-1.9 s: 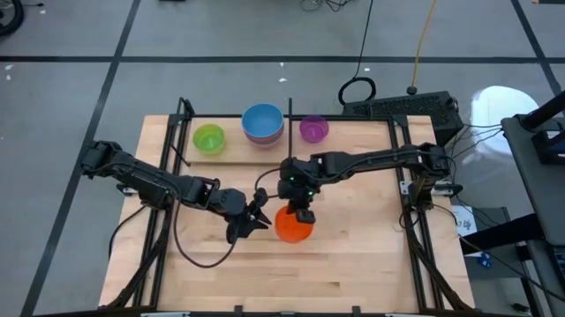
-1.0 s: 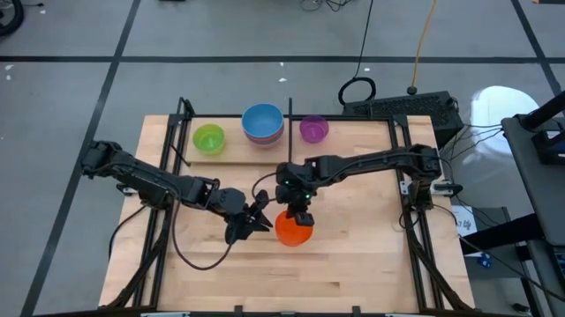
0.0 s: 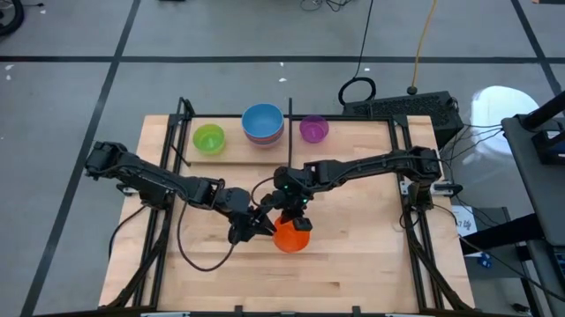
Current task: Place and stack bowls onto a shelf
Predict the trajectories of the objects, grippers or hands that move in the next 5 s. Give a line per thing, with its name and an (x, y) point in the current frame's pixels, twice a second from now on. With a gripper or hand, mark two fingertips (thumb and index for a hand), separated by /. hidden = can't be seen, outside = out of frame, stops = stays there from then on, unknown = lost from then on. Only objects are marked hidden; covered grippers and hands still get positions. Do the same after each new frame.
orange bowl: (291, 233) (293, 235) (293, 234) (290, 232) (284, 226) (278, 212) (266, 171) (235, 131) (210, 128) (205, 127) hidden
robot's left gripper: (277, 231)/(273, 235) (279, 234)/(275, 237) (277, 236)/(276, 236) (276, 236)/(276, 236) (269, 238)/(269, 238) (267, 232)/(267, 232) (266, 185)/(266, 185) (241, 146)/(241, 146) (217, 139)/(217, 139) (215, 138)/(215, 138) (220, 140)/(220, 140)
robot's right gripper: (280, 224)/(280, 224) (282, 227)/(282, 227) (282, 228)/(282, 228) (282, 227)/(282, 226) (277, 220)/(275, 213) (277, 204)/(274, 195) (315, 175)/(314, 165) (337, 165)/(336, 155) stops

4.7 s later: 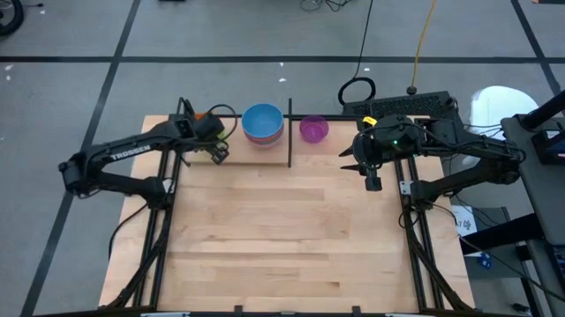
purple bowl: (313, 129) (313, 129) (313, 129) (313, 129) (313, 129) (313, 129) (315, 129) (323, 137) (318, 158) (313, 179) (307, 203)
human hand: outside outside outside outside outside (356, 303)/(361, 298) (351, 301)/(356, 297) (358, 313)/(364, 311) outside outside outside
robot's left gripper: (216, 138)/(216, 138) (220, 140)/(220, 140) (221, 137)/(222, 138) (229, 124)/(231, 126) (236, 132)/(237, 134) (237, 136)/(238, 138) (237, 136)/(238, 138) (237, 137)/(239, 139) (244, 156)/(245, 158) (263, 184)/(263, 184) (281, 192)/(280, 196)
robot's right gripper: (340, 167)/(339, 157) (340, 168)/(339, 157) (341, 168)/(340, 157) (337, 155)/(338, 145) (322, 141)/(321, 134) (324, 138)/(323, 132) (319, 142)/(318, 136) (327, 151)/(327, 151) (325, 174)/(325, 174) (322, 198)/(322, 198) (318, 219)/(318, 219)

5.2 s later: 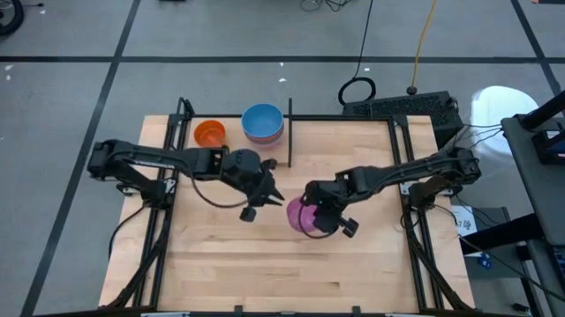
purple bowl: (304, 215) (299, 218) (299, 224) (299, 225) (298, 223) (286, 202) (259, 162) (234, 128) (218, 122) (202, 116) (205, 128)
robot's left gripper: (284, 199)/(282, 204) (285, 217)/(282, 221) (287, 222)/(283, 226) (288, 226)/(286, 229) (286, 229)/(286, 230) (283, 217)/(283, 217) (268, 182)/(268, 182) (237, 146)/(237, 146) (215, 121)/(215, 121) (211, 125)/(211, 125) (215, 136)/(215, 136)
robot's right gripper: (316, 227)/(316, 227) (312, 231)/(312, 231) (312, 235)/(312, 235) (315, 237)/(315, 237) (314, 238)/(313, 237) (314, 213)/(308, 207) (331, 180)/(328, 171) (347, 172)/(345, 162) stops

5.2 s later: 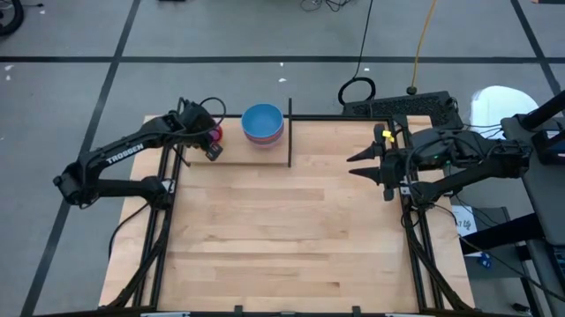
robot's left gripper: (214, 140)/(214, 140) (215, 140)/(217, 142) (229, 121)/(231, 123) (192, 111)/(193, 116) (154, 135)/(156, 138) (128, 148)/(130, 152) (113, 159)/(114, 162) (119, 159)/(120, 162) (153, 148)/(155, 151) (193, 147)/(194, 151) (214, 159)/(214, 163)
robot's right gripper: (349, 171)/(348, 162) (348, 170)/(347, 160) (350, 162)/(350, 152) (381, 140)/(383, 129) (415, 134)/(417, 123) (440, 135)/(441, 125) (453, 136)/(454, 127) (442, 144)/(443, 135) (407, 156)/(409, 147) (380, 165)/(382, 156) (365, 174)/(367, 166)

